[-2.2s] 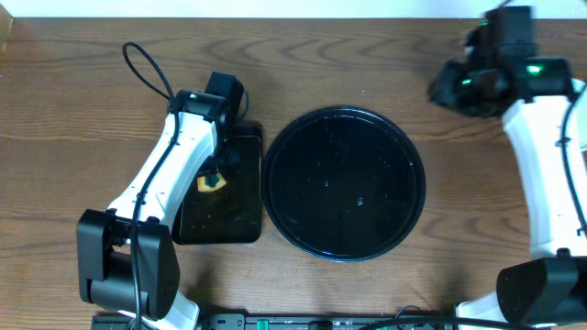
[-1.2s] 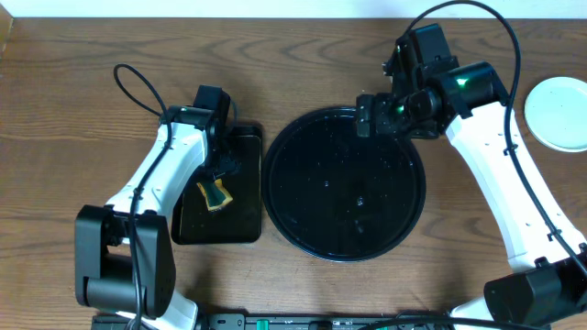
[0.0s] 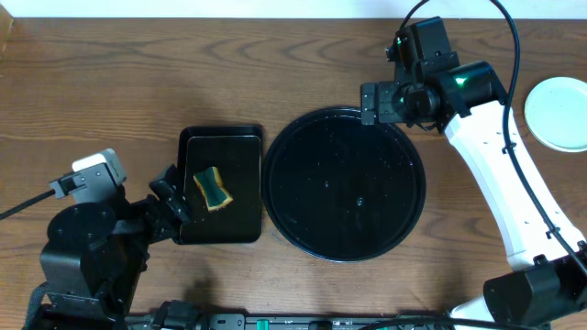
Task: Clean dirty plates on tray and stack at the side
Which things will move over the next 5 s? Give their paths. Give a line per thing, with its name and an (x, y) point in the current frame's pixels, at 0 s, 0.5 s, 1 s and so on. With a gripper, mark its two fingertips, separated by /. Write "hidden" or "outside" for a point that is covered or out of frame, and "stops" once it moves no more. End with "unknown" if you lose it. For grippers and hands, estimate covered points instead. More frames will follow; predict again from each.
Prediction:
robot's left gripper: (123, 183)/(172, 169) (124, 185)/(174, 171) (124, 185)/(174, 171) (123, 185)/(174, 171) (88, 140)/(143, 123) (95, 165)/(143, 150) (108, 177)/(153, 165) (113, 181)/(158, 170) (120, 180)/(167, 173) (156, 187)/(198, 182) (161, 190)/(204, 186)

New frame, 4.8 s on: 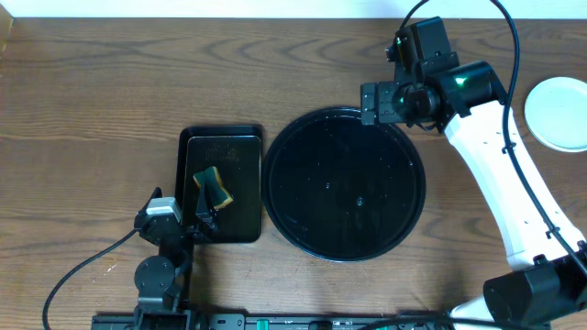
robot's right gripper: (364, 107)/(412, 106) (364, 107)/(412, 106) (364, 107)/(412, 106) (368, 90)/(419, 86) (435, 87)/(508, 58) (448, 186)/(516, 159) (429, 214)/(488, 191) (412, 199)/(467, 176) (409, 193)/(462, 174) (420, 191)/(471, 183) (418, 192)/(470, 183)

